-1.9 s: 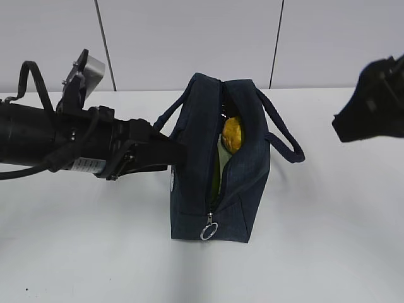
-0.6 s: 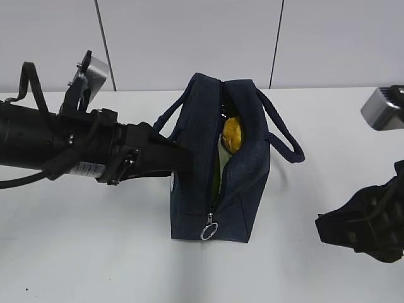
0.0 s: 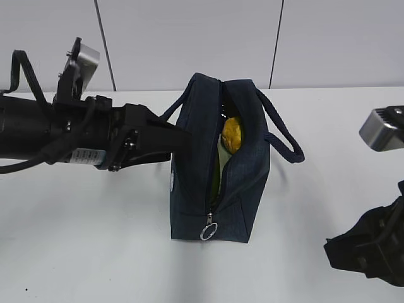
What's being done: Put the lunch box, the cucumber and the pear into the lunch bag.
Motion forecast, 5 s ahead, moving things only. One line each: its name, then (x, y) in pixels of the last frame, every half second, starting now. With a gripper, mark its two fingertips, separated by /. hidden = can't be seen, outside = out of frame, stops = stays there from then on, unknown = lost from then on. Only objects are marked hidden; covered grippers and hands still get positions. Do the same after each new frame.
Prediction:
robot's left gripper: (174, 151)/(189, 142) (172, 152)/(188, 144) (175, 160)/(186, 155) (183, 167)/(188, 164) (181, 169)/(197, 161) (188, 162)/(188, 162) stops
robot's right gripper: (331, 257)/(350, 247) (331, 257)/(349, 247) (330, 257)/(349, 247) (330, 257)/(349, 247) (330, 257)/(349, 248) (326, 239)/(341, 228) (330, 208)/(346, 199) (335, 203)/(349, 203) (289, 227)/(299, 227) (274, 249)/(281, 246) (261, 260)/(269, 260)

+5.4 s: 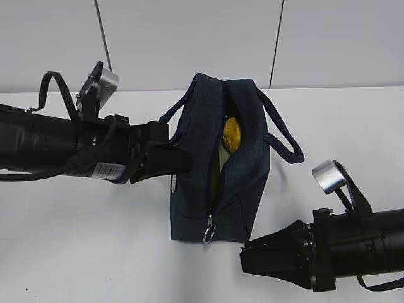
robot's left gripper: (190, 162)/(191, 162) (190, 162)/(191, 162) (193, 162)/(193, 162) (193, 162)/(194, 162) (189, 163)/(190, 163) (189, 163)/(189, 163) (189, 163)/(189, 163) (189, 163)/(189, 163) (189, 163)/(189, 163) (188, 163)/(189, 163) (184, 167)/(198, 162)
robot's right gripper: (244, 259)/(247, 251) (246, 256)/(248, 242) (232, 245)/(235, 224) (223, 257)/(227, 236) (215, 246)/(219, 225) (203, 252)/(206, 231) (203, 244)/(205, 234) (204, 239)/(204, 238) (203, 239)/(203, 239) (210, 234)/(210, 233) (217, 211)/(217, 211)

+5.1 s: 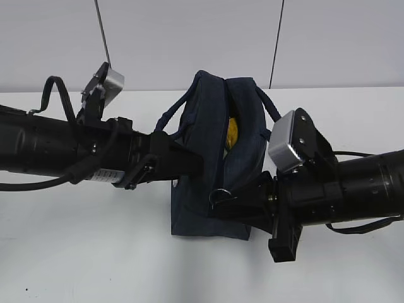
robot's left gripper: (185, 170)/(201, 164) (183, 182)/(200, 181) (189, 192)/(207, 195) (189, 192)/(206, 196) (193, 193)/(199, 194) (195, 195)/(195, 195) (193, 198)/(194, 198) (192, 203)/(192, 203) stops
robot's right gripper: (217, 207)/(217, 207) (218, 191)/(219, 191) (219, 184)/(219, 183) (218, 169)/(218, 169) (218, 158)/(218, 158) (216, 143)/(216, 143) (221, 122)/(221, 122) (220, 104)/(220, 104) (227, 84)/(228, 84) (233, 66)/(233, 66) (237, 57)/(237, 57)

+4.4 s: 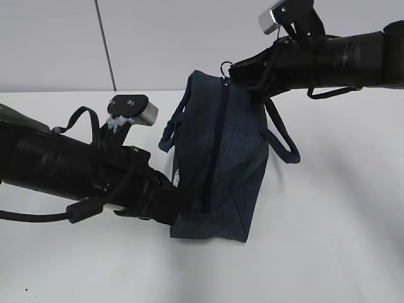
dark blue lunch bag: (218, 157) (219, 157) (219, 157) (221, 157) (219, 161) (218, 161) (218, 161) (219, 161) (220, 162) (219, 157) (212, 150)
robot's left gripper: (191, 205)/(191, 205) (192, 206)/(192, 206) (192, 206)/(192, 206) (194, 202)/(198, 204) (176, 167)/(199, 171) (149, 106)/(174, 98) (181, 87)/(202, 80) (197, 93)/(200, 93) (210, 100)/(211, 100) (212, 87)/(214, 87) (211, 66)/(213, 66)
robot's right gripper: (234, 73)/(234, 72) (236, 58)/(236, 58) (236, 58)/(236, 58) (230, 66)/(230, 66) (230, 66)/(230, 66) (230, 65)/(230, 65) (230, 64)/(230, 64) (230, 63)/(230, 63) (240, 62)/(240, 62) (248, 63)/(248, 63) (248, 73)/(248, 73)

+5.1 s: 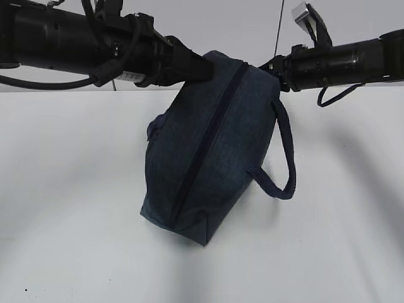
robot's left gripper: (211, 68)/(213, 68) (209, 65)/(210, 65) (209, 78)/(210, 77) (200, 81)/(208, 78) (193, 56)/(210, 57) (153, 56)/(170, 57) (73, 51)/(93, 55) outside/(13, 64) outside outside outside
robot's right gripper: (247, 79)/(247, 79) (249, 80)/(249, 80) (254, 80)/(265, 81) (256, 69)/(270, 67) (262, 70)/(277, 64) (300, 63)/(321, 58) (325, 80)/(349, 79) (360, 78)/(386, 77) outside outside outside

